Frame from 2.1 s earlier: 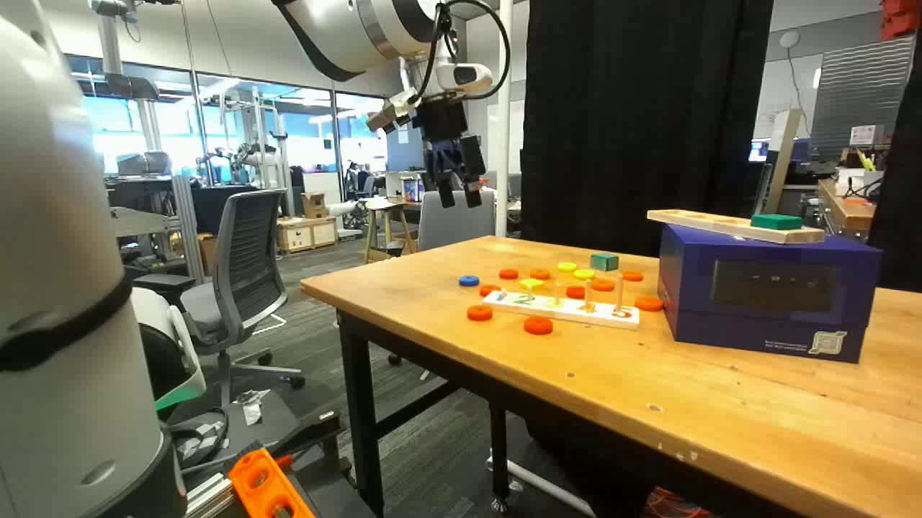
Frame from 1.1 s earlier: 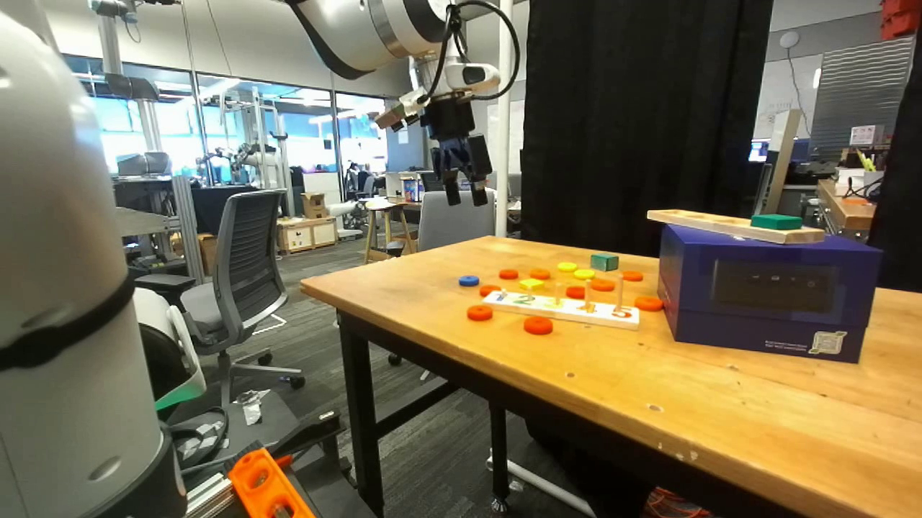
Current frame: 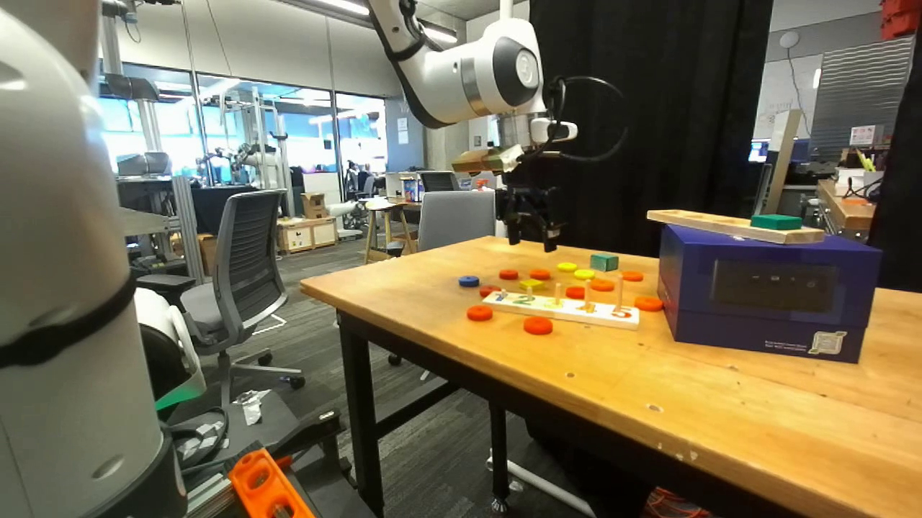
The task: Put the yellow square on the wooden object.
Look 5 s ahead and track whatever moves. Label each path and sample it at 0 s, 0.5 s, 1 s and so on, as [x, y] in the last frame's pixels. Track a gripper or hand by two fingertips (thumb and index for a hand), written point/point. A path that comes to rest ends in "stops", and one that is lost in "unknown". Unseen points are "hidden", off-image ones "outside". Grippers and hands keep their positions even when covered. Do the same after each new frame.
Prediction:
yellow square block: [532, 283] [532, 283] [532, 283] [532, 283] [533, 284] [536, 282] [536, 269] [573, 222] [611, 175] [647, 133] [676, 162]
gripper: [550, 249]/[516, 244] [560, 276]/[526, 265] [558, 285]/[525, 272] [555, 292]/[523, 278] [554, 295]/[529, 284] [548, 289]/[536, 284] [548, 273]/[536, 269] [560, 204]/[548, 203] [592, 144]/[579, 144] [673, 130]/[656, 131] [701, 164]/[682, 163]

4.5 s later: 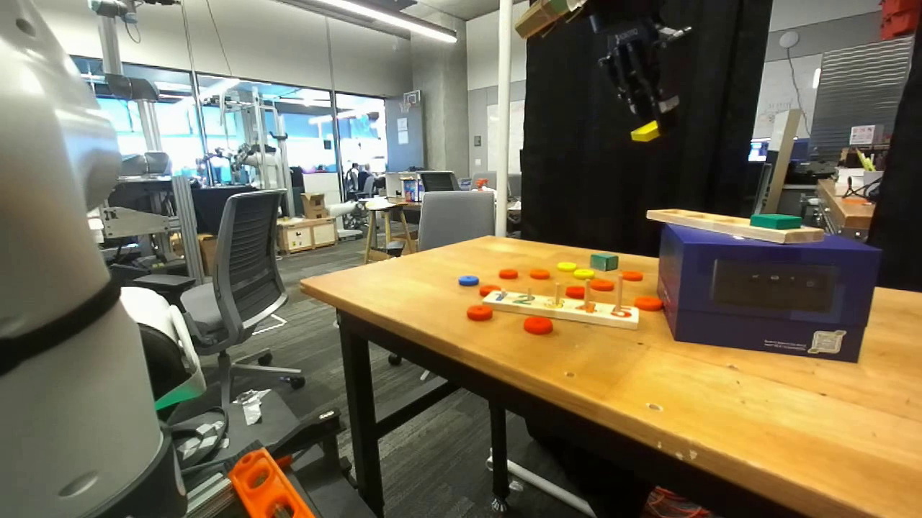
yellow square block: [645, 131] [674, 160] [703, 189] [715, 199] [723, 207] [731, 214] [737, 222] stops
human hand: outside outside [115, 186]/[122, 190] [117, 188]/[129, 191] [120, 190]/[137, 193] [122, 193]/[145, 194] [121, 173]/[137, 172] outside outside outside outside
gripper: [669, 129]/[652, 130] [699, 161]/[681, 160] [730, 192]/[710, 189] [744, 216]/[723, 211] [750, 212]/[729, 209] [759, 215]/[735, 211] [782, 212]/[723, 204] [785, 167]/[721, 164] [754, 92]/[688, 102] [669, 78]/[603, 94] [593, 144]/[520, 151]

